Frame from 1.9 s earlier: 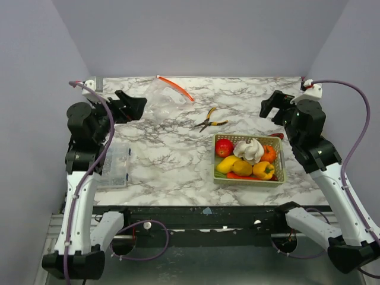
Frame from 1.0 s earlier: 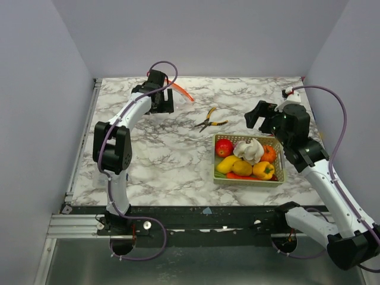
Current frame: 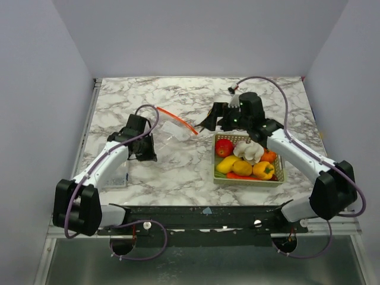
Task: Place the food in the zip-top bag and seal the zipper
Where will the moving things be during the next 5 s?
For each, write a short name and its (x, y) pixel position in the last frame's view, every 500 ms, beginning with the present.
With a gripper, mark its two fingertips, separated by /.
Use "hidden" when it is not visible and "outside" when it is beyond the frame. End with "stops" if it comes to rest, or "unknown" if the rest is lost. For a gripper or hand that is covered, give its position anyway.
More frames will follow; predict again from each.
clear zip-top bag with orange zipper: (167, 135) (163, 144) (161, 147) (161, 149) (163, 147) (161, 147) (158, 148) (158, 147) (157, 148) (160, 149) (163, 150)
robot's left gripper: (156, 159)/(157, 159) (151, 159)/(166, 157) (157, 120)/(172, 117) (159, 121)/(175, 121) (157, 123)/(171, 123) (158, 123)/(168, 123) (167, 129)/(175, 129) (172, 132)/(173, 132) (173, 132)/(174, 132) (173, 133)/(177, 134) (168, 139)/(169, 139)
robot's right gripper: (201, 124)/(216, 123) (183, 121)/(195, 120) (179, 129)/(188, 129) (175, 136)/(179, 136) (177, 138)/(177, 138) (170, 144)/(170, 144) (169, 142)/(169, 142) (170, 145)/(181, 142) (181, 140)/(199, 139) (184, 141)/(184, 141) (193, 138)/(193, 138)

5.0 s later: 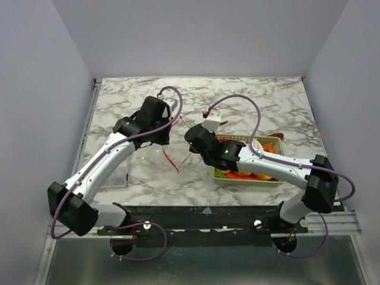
red apple: (224, 148) hidden (224, 148) (224, 149) (224, 149) (224, 149) (224, 148) (204, 145) (184, 148) (180, 153) (167, 155)
robot's right gripper: (194, 138)/(194, 138) (188, 141)/(197, 141) (201, 137)/(222, 139) (219, 140)/(235, 144) (218, 140)/(232, 144) (219, 140)/(233, 145) (221, 141)/(232, 144) (208, 131)/(218, 131) (172, 143)/(182, 140) (179, 145)/(189, 144) (176, 145)/(192, 143)

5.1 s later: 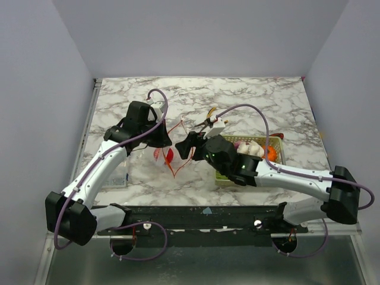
clear zip-top bag with orange zipper: (161, 151) (165, 142) (161, 142) (162, 143) (164, 145) (164, 145) (164, 145) (164, 145) (164, 147) (163, 148) (160, 148)
red apple: (163, 155) (168, 159) (163, 160) (158, 161) (158, 162) (158, 162) (158, 163) (157, 163) (155, 164) (152, 164) (149, 164)
round yellow lemon: hidden (242, 169) (242, 169) hidden hidden hidden (198, 150) (166, 145) (173, 136) (172, 144) (166, 152)
robot's left gripper: (171, 142)/(171, 142) (159, 135)/(159, 135) (152, 132)/(152, 132) (158, 139)/(159, 139) stops
robot's right gripper: (176, 144)/(193, 142) (206, 134)/(225, 135) (222, 147)/(238, 149) (234, 163)/(256, 166) (234, 166)/(253, 168) (233, 157)/(251, 159) (188, 154)/(197, 149) (161, 150)/(168, 143) (167, 138)/(181, 135) (163, 136)/(179, 134) (170, 139)/(189, 137)

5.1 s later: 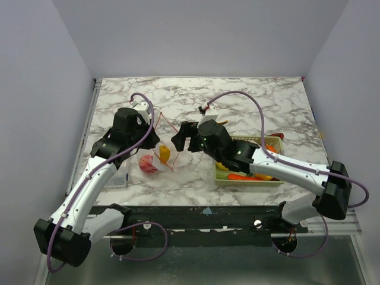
red apple: (148, 164) (148, 164) (149, 164) (163, 165) (176, 165) (156, 161) (166, 160) stops
round yellow lemon: (164, 153) (163, 155) (163, 157) (165, 156) (164, 155) (146, 149) (157, 147) stops
robot's left gripper: (158, 139)/(159, 139) (160, 139)/(161, 139) (160, 140)/(161, 140) (160, 145)/(160, 145) (154, 144)/(155, 143) (150, 137)/(150, 137) (154, 137)/(154, 137) (155, 138)/(155, 138) stops
robot's right gripper: (173, 139)/(190, 137) (173, 149)/(188, 147) (173, 151)/(176, 151) (162, 131)/(162, 131) (170, 143)/(170, 143) (169, 146)/(183, 142) (220, 146)/(241, 147) (259, 152)/(278, 164) (260, 154)/(276, 168) (258, 158)/(273, 173) (258, 161)/(273, 176)

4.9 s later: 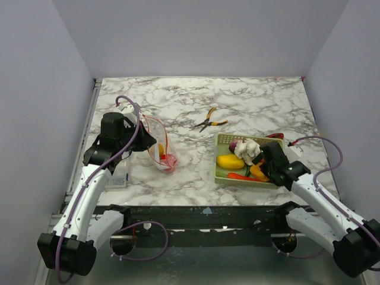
round yellow lemon: (159, 150) (159, 150) (159, 150) (160, 150) (160, 150) (160, 150) hidden hidden hidden (160, 147) (156, 157)
yellow bell pepper: (260, 172) (261, 173) (258, 168) (232, 156) (176, 148) (161, 141) (166, 146) (168, 146) (168, 148) (168, 150) (170, 155)
robot's left gripper: (155, 140)/(156, 140) (156, 140)/(156, 140) (156, 140)/(156, 140) (157, 140)/(157, 140) (156, 140)/(157, 140) (156, 139)/(156, 139) (156, 136)/(156, 136) (156, 137)/(157, 137) (158, 138)/(158, 137) (157, 136)/(157, 136) (161, 146)/(161, 146)
robot's right gripper: (257, 160)/(272, 175) (259, 163)/(273, 176) (259, 160)/(270, 170) (236, 148)/(247, 155) (167, 139)/(181, 139) (156, 132)/(173, 134) (163, 138)/(179, 136) (152, 133)/(176, 128) (176, 133)/(189, 132) (177, 135)/(177, 135) (177, 132)/(177, 132)

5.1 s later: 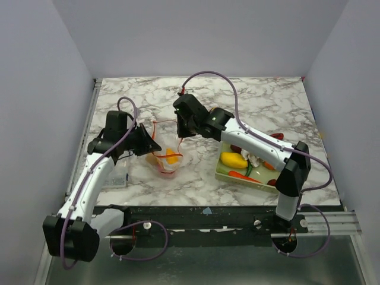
clear zip-top bag with orange zipper: (165, 149) (167, 147) (167, 144) (168, 146) (168, 147) (169, 146) (150, 159) (150, 156) (163, 151) stops
red apple: (168, 166) (180, 158) (180, 156) (180, 153) (181, 151) (185, 151) (162, 173) (164, 168) (177, 163) (175, 170) (173, 169)
round yellow lemon: (155, 160) (165, 149) (163, 147) (163, 145) (163, 143) (164, 141) (131, 168) (133, 164) (158, 163) (159, 149) (160, 144)
yellow bell pepper: (170, 156) (173, 152) (169, 153) (167, 154) (167, 154) (168, 153) (146, 172) (149, 169) (161, 152) stops
robot's left gripper: (160, 147)/(161, 147) (161, 147)/(161, 147) (163, 146)/(163, 146) (159, 141)/(159, 141) (157, 145)/(158, 145) (157, 150)/(158, 150) (155, 142)/(156, 142) (154, 143)/(155, 143) (154, 144)/(155, 144) (155, 144)/(156, 144) (156, 136)/(157, 135)
robot's right gripper: (178, 132)/(178, 132) (168, 124)/(168, 124) (163, 117)/(163, 117) (168, 119)/(168, 119) (171, 128)/(171, 128) (175, 137)/(175, 137) (167, 131)/(170, 130) (168, 136)/(176, 134) (164, 146)/(164, 146) (169, 149)/(169, 149) (172, 139)/(176, 138)

